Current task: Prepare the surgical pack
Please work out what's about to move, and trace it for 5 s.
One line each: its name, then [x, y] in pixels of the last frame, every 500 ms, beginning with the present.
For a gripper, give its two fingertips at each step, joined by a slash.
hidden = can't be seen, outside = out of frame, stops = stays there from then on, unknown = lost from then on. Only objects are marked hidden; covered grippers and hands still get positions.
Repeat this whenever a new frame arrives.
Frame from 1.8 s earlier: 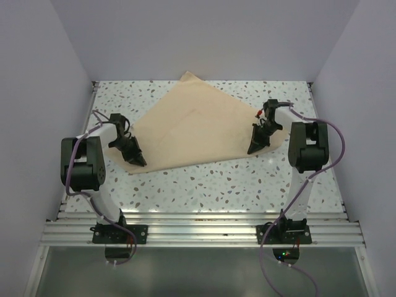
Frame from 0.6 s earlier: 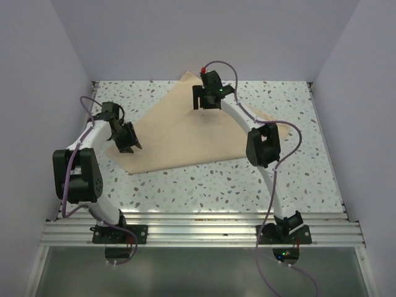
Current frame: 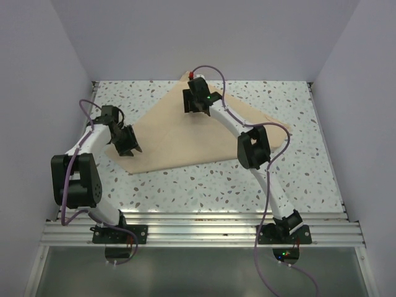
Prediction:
robot's left gripper: [134, 154]/[141, 151] [133, 151]/[140, 147] [132, 150]/[139, 146] [135, 150]/[141, 146] [153, 155]/[155, 154] [160, 161]/[161, 160] [160, 161]/[162, 161] [158, 155]/[160, 154] [152, 165]/[153, 164] [125, 161]/[135, 155] [103, 154]/[115, 146]
robot's right gripper: [188, 109]/[200, 107] [189, 112]/[197, 111] [194, 103]/[194, 103] [191, 100]/[196, 99] [249, 109]/[251, 110] [250, 146]/[250, 146] [261, 154]/[261, 154] [246, 140]/[246, 140] [250, 152]/[250, 152] stops

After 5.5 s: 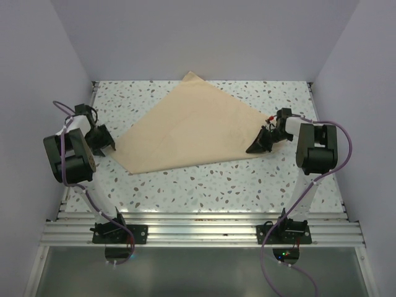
beige wrapping cloth: [196, 129] [196, 129] [200, 128] [211, 127] [215, 126] stops
robot's left gripper: [106, 155]/[115, 149] [113, 148]/[115, 147] [136, 137]/[136, 137] [183, 116]/[183, 116] [208, 120]/[208, 120] [216, 123]/[216, 123] [220, 126]/[220, 126] [222, 129]/[222, 129] [219, 129]/[228, 127] [187, 132]/[187, 132] [181, 163]/[181, 163]
robot's right gripper: [247, 152]/[247, 152] [247, 152]/[247, 152] [247, 152]/[247, 152] [247, 152]/[247, 152] [247, 152]/[247, 152] [247, 152]/[247, 152] [247, 152]/[247, 152] [247, 152]/[247, 152] [247, 152]/[247, 152] [230, 132]/[230, 132] [219, 134]/[219, 134]

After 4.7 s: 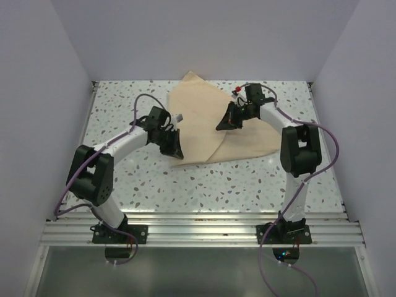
beige wrapping cloth: [216, 126] [216, 126] [216, 126] [216, 126] [216, 126] [216, 126] [215, 126] [204, 124] [199, 124] stops
robot's left gripper: [183, 156]/[183, 156] [180, 165]/[180, 165] [175, 158]/[176, 158] [193, 138]/[195, 138] [202, 141]/[204, 141] [203, 140]/[205, 139] [197, 138]/[199, 138] [171, 136]/[173, 135] [171, 142]/[173, 141] [171, 145]/[173, 144] [169, 149]/[172, 148]
robot's right gripper: [217, 129]/[217, 129] [222, 133]/[222, 133] [238, 131]/[240, 133] [282, 122]/[296, 132] [279, 127]/[291, 135] [281, 127]/[286, 131] [278, 128]/[279, 129] [238, 101]/[238, 102] [186, 119]/[187, 119] [181, 123]/[182, 123] [175, 120]/[176, 120]

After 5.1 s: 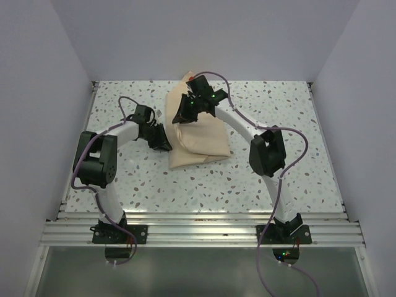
robot's left gripper: [169, 149]/[172, 148] [167, 148]/[170, 146] [160, 144]/[164, 143] [154, 140]/[161, 137] [153, 141]/[162, 135] [152, 138]/[161, 131] [162, 148]/[169, 142] [171, 144]/[171, 143] [174, 141]/[174, 141] [169, 145]/[172, 142] [169, 123]/[173, 121]
robot's right gripper: [173, 122]/[174, 123] [170, 126]/[170, 126] [168, 129]/[172, 131] [181, 124]/[192, 125] [211, 131]/[223, 133] [217, 139]/[226, 141] [215, 141]/[222, 142] [218, 149]/[219, 149] [227, 158]/[228, 158] [221, 137]/[222, 138] [209, 114]/[209, 114]

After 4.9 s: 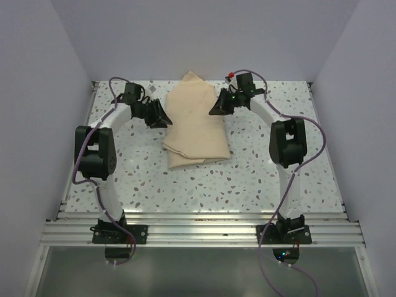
robot's left gripper: [168, 126]/[172, 123] [177, 126]/[179, 124] [175, 119]/[178, 116] [173, 124]/[176, 122] [169, 131]/[171, 129] [166, 121]/[169, 118] [168, 127]/[170, 124] [170, 119]/[173, 115] [172, 116]/[174, 112] [167, 104]/[169, 99] [158, 101]/[165, 97]
robot's right gripper: [210, 114]/[210, 114] [209, 118]/[209, 118] [211, 115]/[212, 115] [215, 120]/[215, 120] [217, 129]/[217, 129] [217, 113]/[217, 113] [218, 127]/[218, 128] [206, 112]/[206, 112] [199, 118]/[199, 118] [210, 100]/[210, 101] [214, 99]/[222, 104]

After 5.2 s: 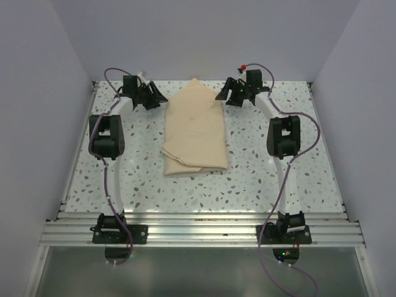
beige wrapping cloth: [194, 131] [194, 131] [194, 131] [194, 131] [194, 132] [195, 139] [196, 150] [197, 155] stops
robot's left gripper: [161, 105]/[168, 101] [166, 107]/[172, 104] [166, 104]/[171, 101] [169, 102]/[169, 102] [168, 99]/[168, 99] [167, 114]/[167, 114] [168, 142]/[168, 142] [165, 157]/[169, 155] [154, 149]/[163, 147] [150, 156]/[159, 154] [149, 160]/[159, 158]
robot's right gripper: [216, 99]/[226, 103] [215, 100]/[223, 104] [212, 98]/[218, 101] [213, 100]/[213, 101] [213, 97]/[213, 97] [218, 112]/[218, 112] [223, 136]/[224, 136] [223, 148]/[226, 150] [215, 117]/[229, 121] [193, 131]/[207, 132] [188, 133]/[198, 134]

